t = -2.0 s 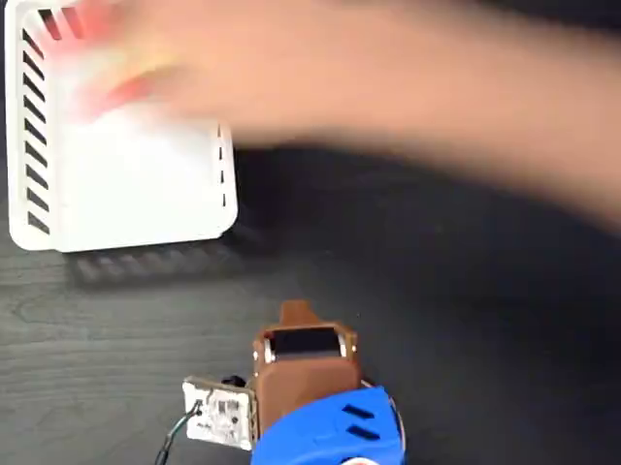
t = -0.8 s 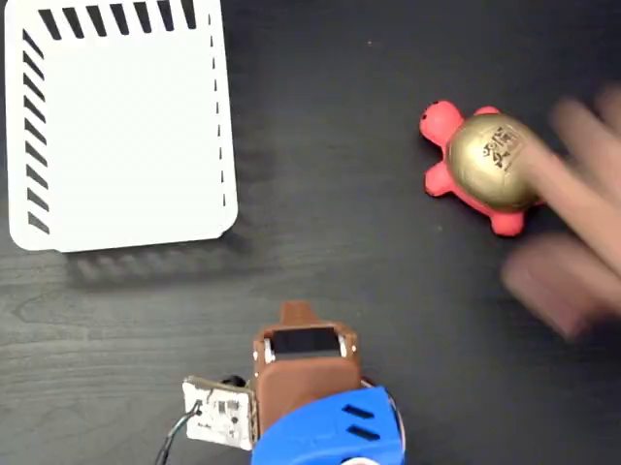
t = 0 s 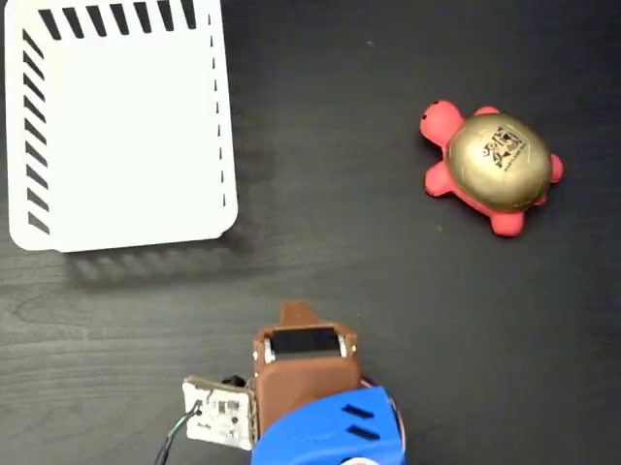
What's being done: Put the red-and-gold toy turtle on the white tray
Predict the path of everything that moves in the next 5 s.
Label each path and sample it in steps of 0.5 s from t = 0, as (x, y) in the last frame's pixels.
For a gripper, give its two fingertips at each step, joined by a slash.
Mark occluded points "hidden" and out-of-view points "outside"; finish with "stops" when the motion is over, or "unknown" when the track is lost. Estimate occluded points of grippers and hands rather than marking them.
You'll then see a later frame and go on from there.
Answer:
robot gripper: (295, 302)/(295, 309) (295, 302)/(295, 309) (295, 302)/(295, 309) (295, 302)/(295, 309) (295, 302)/(295, 309) (294, 302)/(294, 309) (284, 303)/(285, 310) (310, 265)/(310, 273) (412, 178)/(409, 190) (478, 147)/(468, 183) (497, 122)/(473, 192)

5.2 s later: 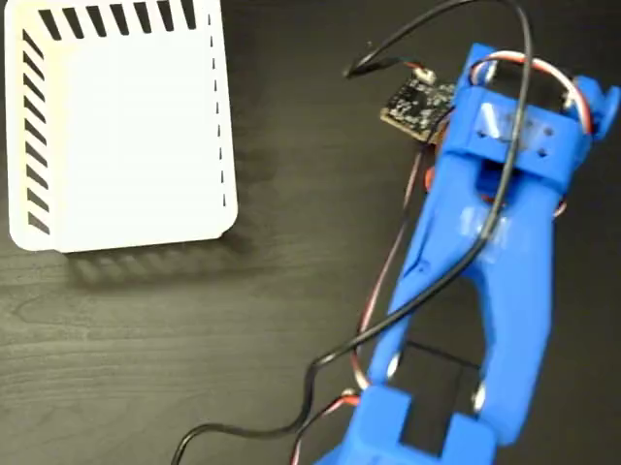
red-and-gold toy turtle: (493, 165) (493, 165) (493, 165) (493, 165) (475, 138) (351, 74) (171, 53) (106, 67) (121, 83) (139, 96) (141, 97)
robot gripper: (503, 111)/(474, 196) (511, 114)/(477, 200) (509, 119)/(478, 199) (507, 124)/(480, 198) (488, 98)/(466, 174) (355, 36)/(352, 114) (164, 17)/(185, 93) (96, 32)/(123, 103) (85, 36)/(120, 113) (76, 38)/(115, 118) (80, 57)/(106, 116)

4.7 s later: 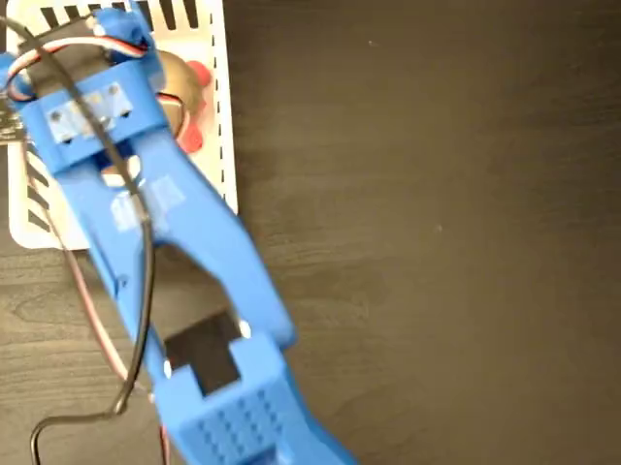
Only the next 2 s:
robot gripper: (78, 41)/(115, 118) (90, 70)/(111, 119) (222, 166)/(228, 181) (268, 271)/(270, 279) (287, 300)/(287, 307)

